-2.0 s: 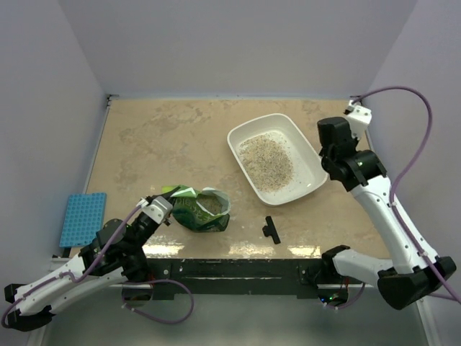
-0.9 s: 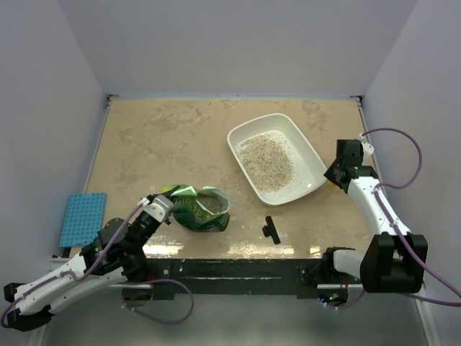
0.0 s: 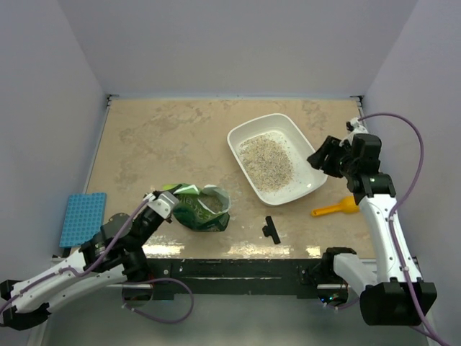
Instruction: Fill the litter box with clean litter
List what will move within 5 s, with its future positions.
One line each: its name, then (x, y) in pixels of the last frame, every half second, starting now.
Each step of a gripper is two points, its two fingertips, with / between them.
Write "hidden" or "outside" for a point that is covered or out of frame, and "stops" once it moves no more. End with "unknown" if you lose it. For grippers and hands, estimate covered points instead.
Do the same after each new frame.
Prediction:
green litter bag: (200, 208) (200, 207) (194, 206) (191, 207) (191, 207) (191, 207) (190, 208) (205, 203) (223, 193) (230, 193) (230, 193)
robot's left gripper: (182, 184)/(182, 184) (180, 182)/(180, 182) (174, 181)/(174, 181) (168, 184)/(168, 184) (170, 183)/(170, 183) (169, 183)/(169, 183) (167, 185)/(167, 185) (152, 169)/(173, 184) (178, 172)/(201, 192) (182, 164)/(205, 180) (191, 155)/(204, 174)
robot's right gripper: (309, 159)/(321, 163) (250, 184)/(258, 173) (237, 206)/(242, 183) (227, 210)/(228, 184) (217, 210)/(214, 183) (207, 210)/(203, 187) (205, 198)/(205, 198) (231, 185)/(231, 185) (251, 178)/(251, 178) (255, 184)/(255, 184) (255, 186)/(255, 186)

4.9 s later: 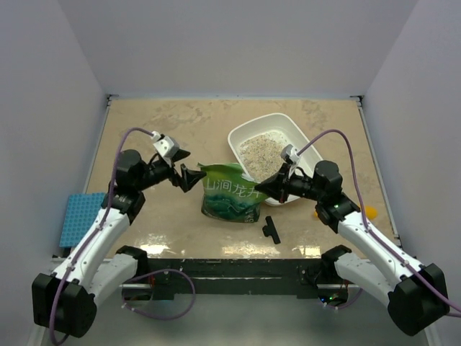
green litter bag: (230, 193) (230, 193) (230, 193) (230, 194) (229, 197) (229, 201) (227, 200) (223, 199) (221, 201) (219, 204) (216, 207)
robot's left gripper: (190, 154)/(205, 173) (205, 169)/(208, 188) (213, 173)/(214, 182) (215, 177)/(215, 177) (210, 193)/(210, 193) (206, 201)/(206, 201) (206, 203)/(206, 203) (206, 200)/(206, 200) (206, 204)/(206, 204) (206, 204)/(206, 204) (205, 208)/(205, 208)
robot's right gripper: (255, 186)/(255, 186) (254, 186)/(254, 186) (254, 187)/(254, 187) (256, 190)/(256, 190) (259, 200)/(259, 200) (265, 185)/(269, 185) (241, 198)/(247, 183) (219, 219)/(223, 198) (228, 214)/(230, 193) (227, 222)/(226, 203) (226, 215)/(226, 211)

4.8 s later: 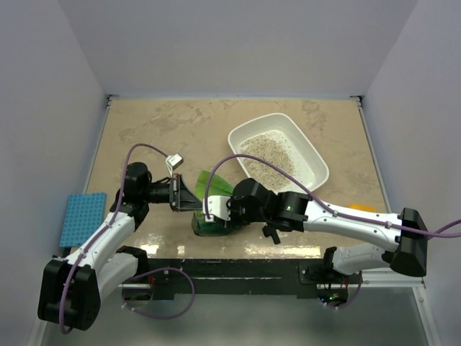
green litter bag: (217, 205) (216, 209) (219, 209) (224, 209) (225, 210) (225, 210) (225, 211) (225, 212) (225, 213) (218, 209) (217, 204)
robot's left gripper: (206, 206)/(206, 206) (204, 205)/(205, 205) (189, 179)/(193, 187) (211, 195)/(215, 205) (219, 191)/(225, 204) (223, 192)/(228, 205) (228, 201)/(232, 216) (221, 197)/(227, 211) (223, 206)/(223, 206) (207, 195)/(207, 195) (211, 198)/(211, 198)
robot's right gripper: (226, 216)/(226, 208) (227, 215)/(227, 215) (229, 208)/(229, 208) (233, 205)/(233, 205) (235, 206)/(235, 206) (236, 207)/(236, 207) (236, 208)/(236, 208) (237, 209)/(237, 209) (236, 210)/(236, 208) (237, 191)/(247, 174) (258, 163)/(270, 153)

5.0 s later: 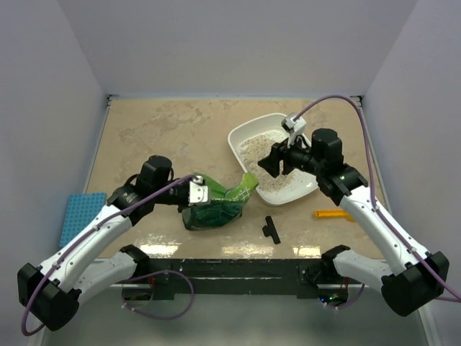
green litter bag: (217, 204) (215, 213) (214, 213) (214, 213) (215, 210) (216, 204) (212, 200) (212, 204) (211, 207) stops
robot's left gripper: (211, 200)/(211, 200) (205, 213)/(205, 213) (205, 212)/(205, 212) (205, 212)/(205, 212) (204, 204)/(204, 204) (202, 192)/(202, 192) (201, 193)/(201, 193) (204, 202)/(204, 202) stops
robot's right gripper: (258, 163)/(269, 154) (249, 186)/(253, 183) (248, 187)/(250, 183) (240, 190)/(240, 190) (253, 203)/(253, 203) (261, 197)/(261, 197) (245, 181)/(251, 169) (238, 196)/(239, 174) (230, 208)/(227, 189) (226, 210)/(223, 194) (226, 206)/(225, 203)

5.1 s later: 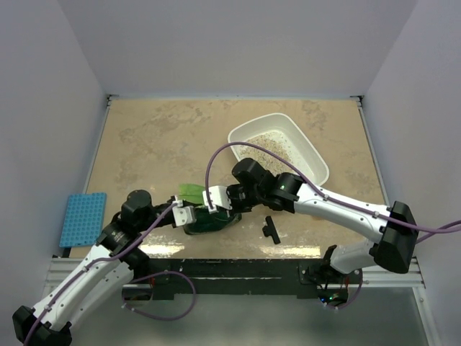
green litter bag: (210, 209) (214, 211) (218, 213) (220, 213) (220, 213) (222, 211) (224, 203) (223, 202) (225, 200) (225, 198) (225, 196)
robot's left gripper: (202, 205)/(202, 205) (218, 192)/(219, 205) (221, 195)/(222, 209) (224, 190)/(226, 204) (223, 196)/(225, 210) (226, 197)/(226, 197) (223, 186)/(223, 186) (222, 190)/(222, 190) (219, 187)/(219, 187) (219, 187)/(219, 187) (213, 163)/(218, 177)
robot's right gripper: (225, 207)/(225, 207) (232, 206)/(232, 206) (237, 203)/(237, 203) (238, 204)/(238, 204) (237, 202)/(237, 202) (239, 201)/(239, 201) (236, 193)/(236, 193) (233, 203)/(236, 194) (239, 195)/(258, 176) (254, 220)/(276, 212) (252, 232)/(276, 225)

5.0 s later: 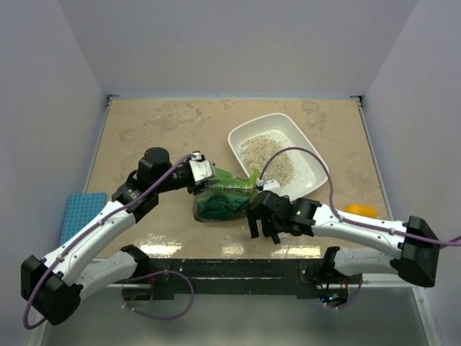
black bag clip: (272, 230) hidden hidden hidden hidden hidden (239, 221) (220, 211) (209, 214) stops
robot's left gripper: (214, 165)/(219, 180) (193, 152)/(202, 166) (194, 159)/(202, 172) (193, 159)/(202, 173) (194, 160)/(202, 174) (203, 163)/(210, 178) (209, 188)/(209, 203) (207, 193)/(202, 208) (206, 192)/(200, 207) (202, 200)/(202, 201) (202, 201)/(202, 201)
robot's right gripper: (252, 230)/(276, 223) (255, 235)/(279, 230) (262, 229)/(275, 228) (268, 229)/(272, 228) (269, 232)/(270, 232) (260, 231)/(260, 230) (244, 218)/(244, 218) (227, 211)/(227, 211) (215, 212)/(215, 211) (214, 212)/(214, 212) (231, 211)/(240, 187)

